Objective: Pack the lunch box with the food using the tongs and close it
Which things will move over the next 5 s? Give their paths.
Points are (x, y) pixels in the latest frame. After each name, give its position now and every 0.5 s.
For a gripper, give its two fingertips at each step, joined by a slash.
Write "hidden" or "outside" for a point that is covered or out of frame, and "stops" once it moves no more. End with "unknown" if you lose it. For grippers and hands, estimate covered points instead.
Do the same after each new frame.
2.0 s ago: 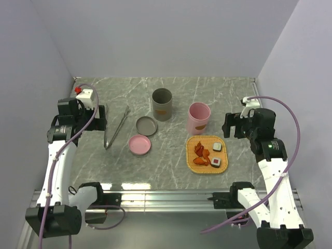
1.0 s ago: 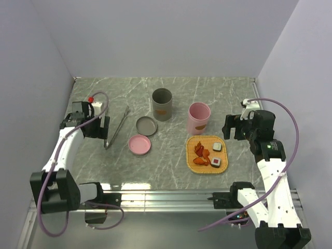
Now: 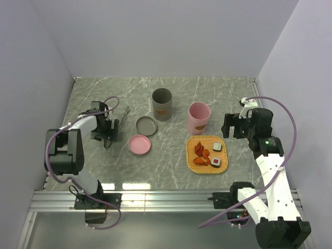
metal tongs: (113, 126) (112, 124) (111, 122) (111, 121) (111, 120) (116, 115) (130, 123) (152, 137) (176, 135) (189, 133) (194, 137)
robot's left gripper: (101, 140)/(116, 140) (103, 130)/(117, 130) (103, 126)/(117, 126) (107, 124)/(114, 125) (106, 123)/(113, 123) (113, 116)/(119, 118) (124, 122)/(129, 128) (147, 135)/(149, 144) (172, 131)/(174, 141) (187, 128)/(189, 138) (191, 133)/(193, 144)
robot's right gripper: (222, 128)/(240, 126) (222, 128)/(240, 126) (222, 128)/(240, 126) (222, 128)/(240, 126) (219, 129)/(237, 126) (215, 123)/(232, 118) (213, 118)/(230, 112) (223, 110)/(240, 106) (228, 105)/(245, 103) (230, 104)/(246, 103) (231, 103)/(247, 101)

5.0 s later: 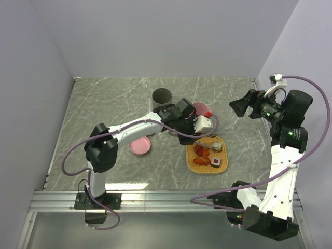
metal tongs: (194, 137) (196, 140) (197, 141) (197, 141) (197, 136) (191, 118) (176, 102) (177, 106) (181, 112) (193, 135) (197, 152)
sushi roll with pale green centre: (217, 147) (217, 147) (217, 147) (217, 146) (219, 142) (215, 120) (200, 100) (199, 105) hidden hidden hidden
robot's left gripper: (191, 134)/(193, 144) (193, 135)/(194, 145) (194, 138)/(195, 147) (194, 140)/(195, 146) (195, 136)/(196, 143) (188, 113)/(189, 119) (172, 101)/(175, 105) (172, 105)/(176, 111) (175, 108)/(179, 118) (188, 132)/(189, 145) (194, 147)/(193, 161)

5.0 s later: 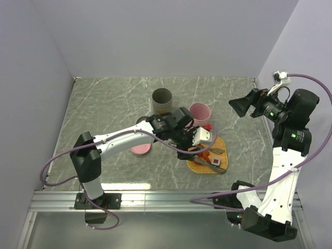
metal tongs: (197, 152) (196, 152) (195, 153) (195, 149) (187, 131) (177, 112) (174, 115) (171, 126) (166, 150) (173, 152) (176, 154)
sushi roll with red centre: (216, 162) (216, 162) (216, 162) (217, 158) (210, 136) (202, 111) hidden hidden hidden hidden hidden
robot's left gripper: (194, 146)/(193, 160) (194, 147)/(193, 159) (192, 150)/(191, 160) (193, 148)/(193, 155) (183, 118)/(185, 124) (170, 105)/(173, 110) (170, 108)/(175, 116) (168, 120)/(171, 131) (165, 146)/(165, 158) (170, 147)/(171, 157) (173, 150)/(173, 160)

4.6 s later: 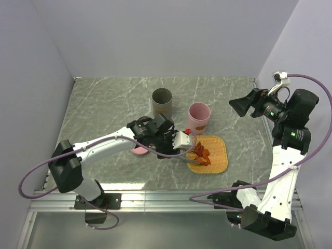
metal tongs: (174, 152) (176, 154) (178, 156) (180, 157) (178, 142) (165, 113) (145, 97) (142, 98) (143, 104) (151, 133) (162, 149)
orange chicken wing: (200, 161) (201, 162) (202, 164) (203, 164) (202, 146) (190, 109) (168, 89) (164, 92) hidden hidden hidden
robot's left gripper: (171, 148)/(171, 157) (173, 151)/(173, 160) (175, 154)/(175, 163) (178, 155)/(178, 161) (177, 145)/(177, 151) (161, 107)/(164, 112) (138, 95)/(142, 99) (138, 99)/(143, 103) (138, 100)/(144, 105) (149, 137)/(153, 146) (159, 148)/(164, 157)

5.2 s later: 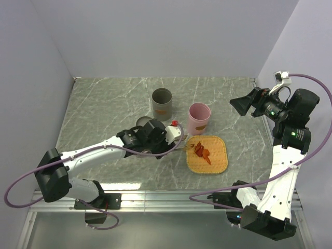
metal tongs: (165, 148) (170, 148) (174, 149) (176, 149) (178, 149) (179, 150) (180, 148) (178, 132) (163, 109) (149, 102) (147, 106)
brown pointed meat piece: (198, 147) (198, 147) (198, 147) (198, 147) (198, 146) (199, 146) (202, 142) (204, 122) (186, 95) (166, 87) hidden
robot's left gripper: (163, 144)/(168, 153) (171, 144)/(175, 153) (171, 147)/(175, 156) (171, 146)/(175, 154) (172, 147)/(175, 153) (175, 149)/(177, 155) (175, 148)/(177, 153) (177, 140)/(179, 144) (156, 103)/(160, 106) (144, 103)/(148, 106) (142, 107)/(148, 111)

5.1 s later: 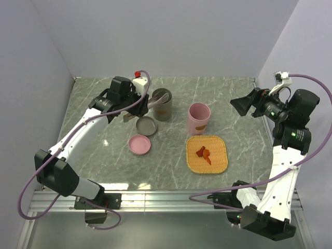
metal tongs: (147, 107) (154, 117) (167, 154) (173, 157) (176, 158) (178, 157) (177, 155) (172, 148) (165, 134) (147, 112) (140, 102)
dark red sausage piece: (200, 151) (200, 151) (200, 151) (200, 151) (200, 151) (200, 151) (200, 150) (197, 145) (191, 131) (172, 103) (163, 93)
robot's left gripper: (142, 107)/(148, 111) (148, 114)/(154, 121) (162, 150)/(165, 160) (168, 153)/(171, 163) (174, 152)/(177, 161) (174, 154)/(177, 162) (175, 153)/(177, 159) (172, 146)/(173, 151) (162, 135)/(164, 139) (147, 116)/(149, 119) (136, 102)/(140, 104)

